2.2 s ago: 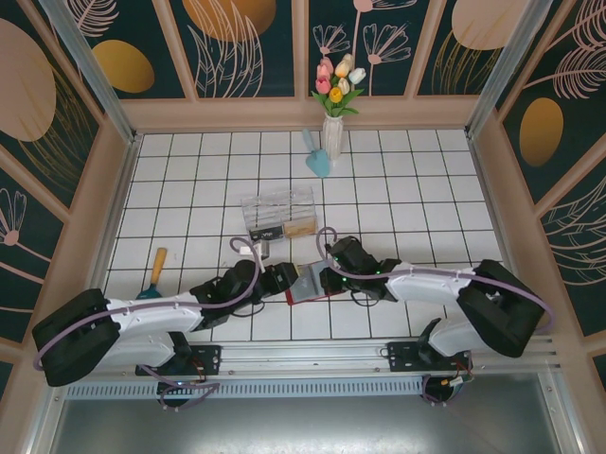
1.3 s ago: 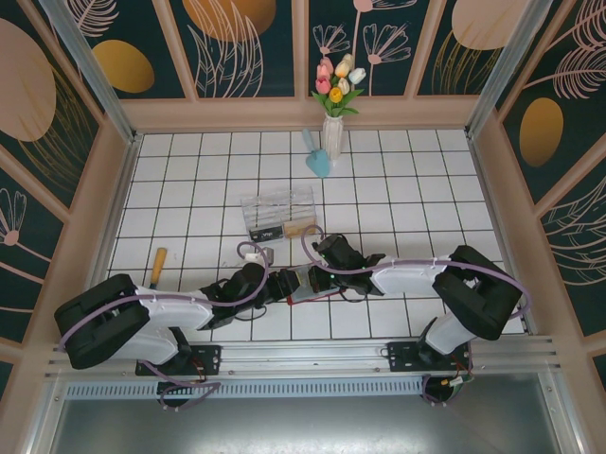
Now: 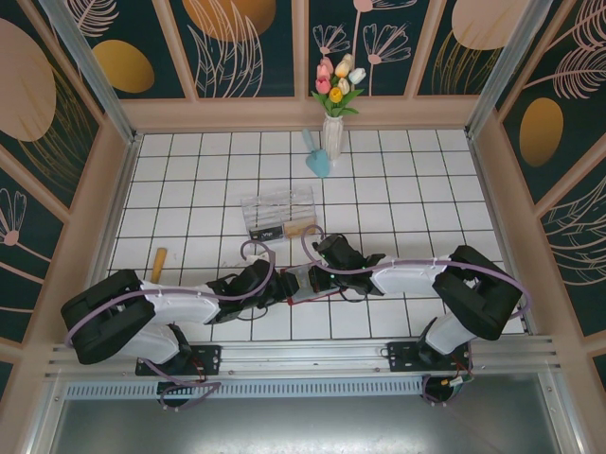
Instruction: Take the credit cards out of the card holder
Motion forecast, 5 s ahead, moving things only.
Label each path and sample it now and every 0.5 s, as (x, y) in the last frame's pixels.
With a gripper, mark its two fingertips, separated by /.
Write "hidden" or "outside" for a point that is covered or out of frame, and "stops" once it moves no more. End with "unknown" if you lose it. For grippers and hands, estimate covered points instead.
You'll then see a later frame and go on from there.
red card holder: (316, 281) (318, 281) (318, 281) (312, 283) (306, 285) stops
robot's left gripper: (286, 276)/(295, 272) (289, 275)/(298, 272) (290, 272)/(299, 269) (292, 272)/(301, 269) (283, 272)/(292, 269) (277, 277)/(287, 273) (276, 279)/(286, 275) (283, 274)/(293, 271) (297, 267)/(306, 264) (299, 265)/(308, 263) (279, 276)/(286, 274)
robot's right gripper: (310, 276)/(311, 276) (311, 276)/(311, 275) (327, 258)/(330, 258) (333, 273)/(336, 273) (326, 281)/(329, 280) stops

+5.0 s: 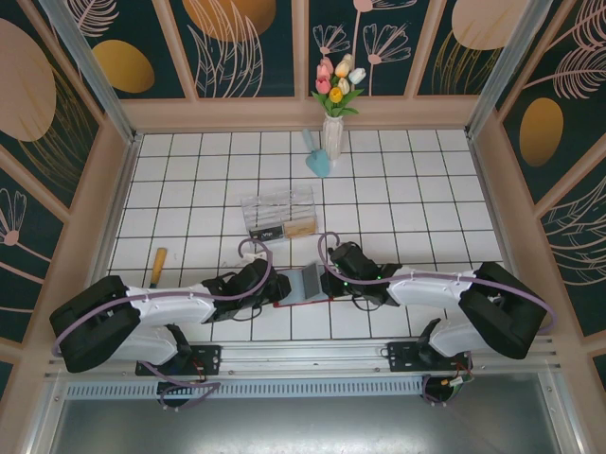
black credit card: (312, 281) hidden hidden hidden hidden hidden (287, 282) (288, 282) (291, 283) stops
robot's right gripper: (322, 281)/(326, 280) (305, 275)/(309, 274) (301, 277)/(309, 274) (289, 272)/(301, 267) (288, 271)/(302, 266) (283, 269)/(298, 263) (288, 271)/(303, 266) (299, 276)/(314, 271) (318, 265)/(334, 262) (300, 273)/(307, 271) (301, 281)/(307, 280)

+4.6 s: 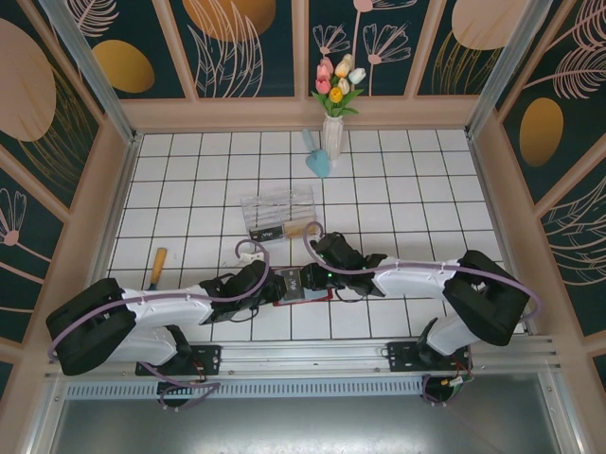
black credit card: (294, 284) (295, 284) (295, 283) (313, 272) (323, 255) hidden hidden hidden hidden hidden hidden
robot's left gripper: (275, 275)/(281, 274) (279, 276)/(283, 275) (279, 276)/(283, 275) (277, 276)/(282, 275) (251, 258)/(277, 249) (198, 246)/(225, 233) (182, 250)/(209, 237) (184, 252)/(211, 240) (183, 255)/(210, 243) stops
robot's right gripper: (301, 276)/(307, 275) (300, 281)/(305, 280) (304, 281)/(304, 281) (324, 270)/(324, 270) (324, 242)/(324, 242) (285, 221)/(285, 221) (276, 223)/(276, 223) (271, 233)/(271, 233) (266, 230)/(266, 230) stops

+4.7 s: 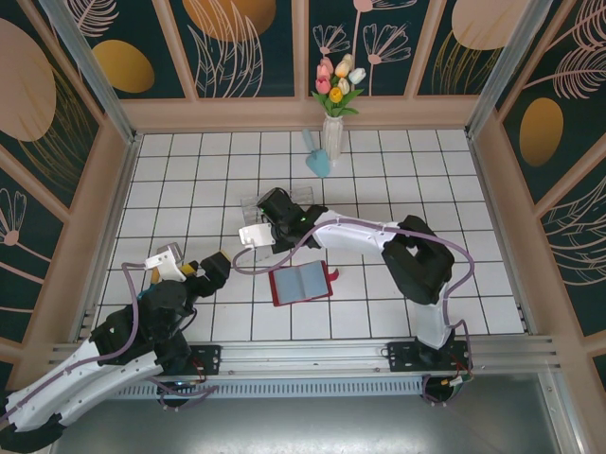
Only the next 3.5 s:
robot's left gripper: (185, 256)/(212, 245) (186, 257)/(213, 246) (186, 257)/(212, 246) (191, 256)/(220, 245) (203, 219)/(240, 208) (142, 216)/(174, 199) (143, 216)/(176, 202) (149, 211)/(183, 200)
robot's right gripper: (266, 231)/(266, 231) (267, 232)/(267, 230) (268, 234)/(266, 225) (274, 235)/(280, 200) (353, 208)/(387, 193) (409, 204)/(443, 209) (414, 205)/(447, 210) (408, 204)/(441, 206)

